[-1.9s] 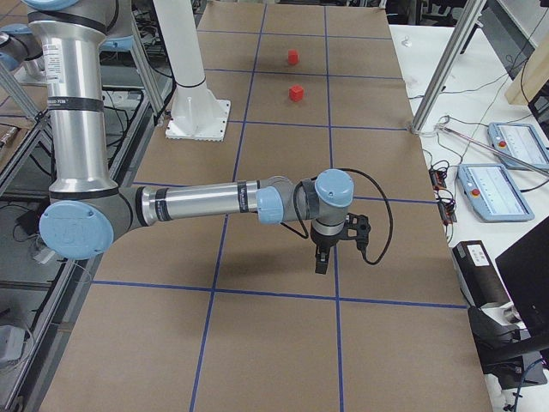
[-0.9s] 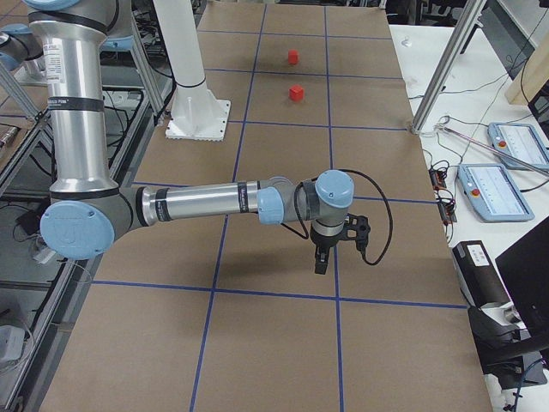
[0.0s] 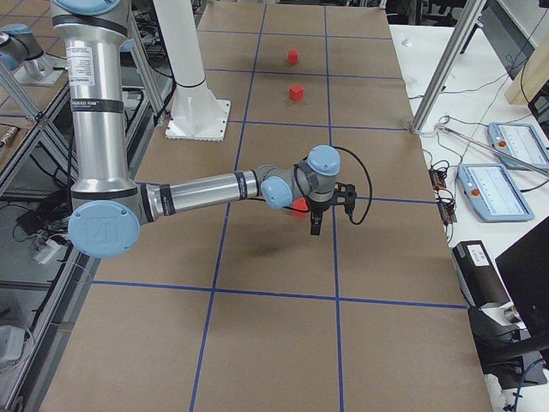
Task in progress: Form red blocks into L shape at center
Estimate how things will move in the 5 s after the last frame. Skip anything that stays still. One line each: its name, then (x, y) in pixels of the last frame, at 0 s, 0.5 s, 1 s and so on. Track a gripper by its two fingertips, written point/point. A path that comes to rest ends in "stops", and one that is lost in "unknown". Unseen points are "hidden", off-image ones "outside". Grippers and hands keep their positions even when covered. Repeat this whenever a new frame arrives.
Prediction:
red block: (299, 209) (299, 209) (299, 209) (299, 209) (299, 209) (300, 204) (302, 169) (303, 136) (294, 128) (284, 121) (277, 116)
robot's right gripper: (316, 208)/(314, 232) (304, 193)/(304, 214) (300, 186)/(299, 206) (300, 188)/(300, 207) (300, 194)/(300, 212) (299, 200)/(299, 213) (309, 172)/(308, 183) (304, 130)/(302, 140) (288, 113)/(285, 122) (278, 111)/(276, 119) (276, 111)/(275, 119)

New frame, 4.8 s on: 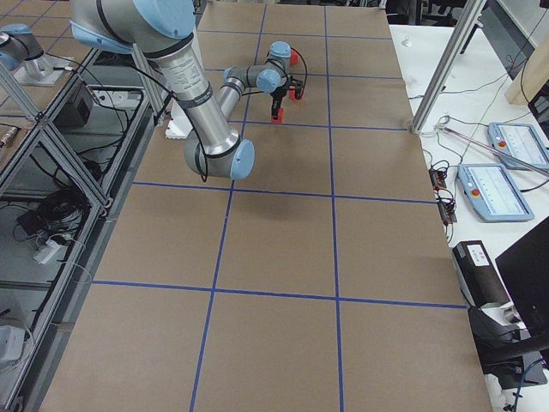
robot's left gripper: outside/(307, 4) outside/(307, 4) outside/(308, 4) outside/(308, 4) outside/(308, 4) outside/(308, 4) outside/(308, 4) outside/(308, 4) (315, 4)/(314, 11) (309, 36)/(315, 43) (296, 66)/(307, 74)
robot's right gripper: (277, 111)/(275, 119) (275, 113)/(274, 121) (274, 114)/(273, 122) (274, 115)/(273, 122) (275, 114)/(274, 122) (275, 115)/(274, 122) (275, 116)/(274, 123) (275, 110)/(274, 123) (277, 104)/(275, 117) (295, 108)/(291, 122) (308, 127)/(305, 142)

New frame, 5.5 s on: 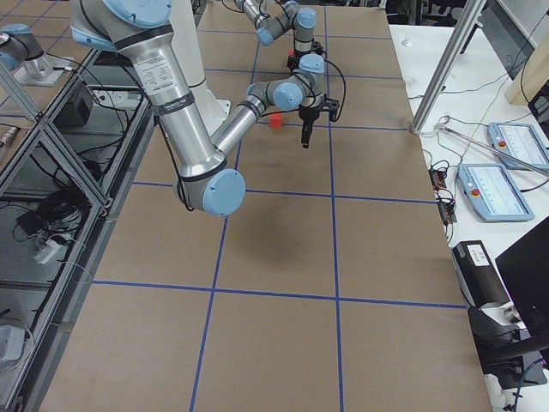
robot's left gripper: (291, 78)/(302, 87) (290, 83)/(300, 93) (290, 86)/(300, 96) (290, 89)/(298, 97) (297, 90)/(301, 96) (305, 96)/(306, 103) (299, 110)/(298, 117) (293, 114)/(292, 122) (291, 115)/(289, 123) stops

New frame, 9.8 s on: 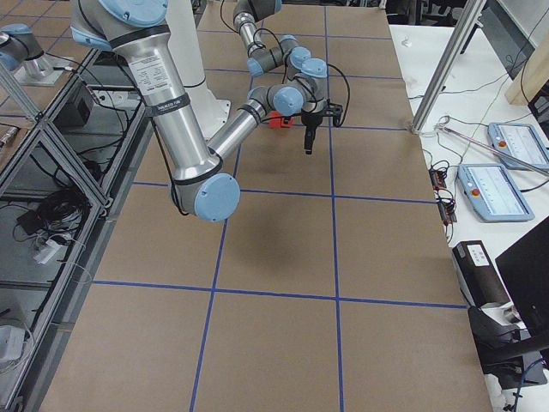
robot's left gripper: (285, 116)/(285, 123) (285, 116)/(285, 123) (285, 116)/(285, 123) (285, 116)/(285, 123) (285, 116)/(285, 123) (286, 114)/(285, 124) (287, 108)/(285, 120) (291, 80)/(290, 89) (295, 47)/(293, 56) (297, 40)/(297, 50) (297, 44)/(299, 53)

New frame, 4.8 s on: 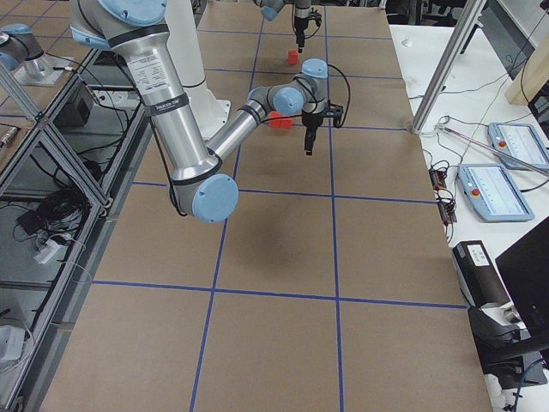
red block: (293, 58) (293, 58) (293, 58) (293, 58) (294, 58) (296, 59) (297, 64) (298, 77) (298, 86) (298, 93) (298, 100)
robot's left gripper: (297, 44)/(298, 52) (296, 46)/(298, 55) (292, 52)/(293, 61) (292, 53)/(292, 62) (292, 53)/(292, 62) (292, 56)/(292, 61) (300, 62)/(303, 67) (297, 79)/(304, 84) (294, 91)/(303, 95) (292, 100)/(302, 103) (292, 106)/(303, 108)
robot's right gripper: (312, 139)/(309, 154) (312, 139)/(309, 154) (313, 138)/(309, 153) (313, 138)/(309, 153) (313, 137)/(309, 153) (313, 136)/(309, 152) (314, 137)/(310, 152) (317, 143)/(313, 159) (317, 148)/(313, 164) (318, 155)/(314, 171) (317, 161)/(313, 178)

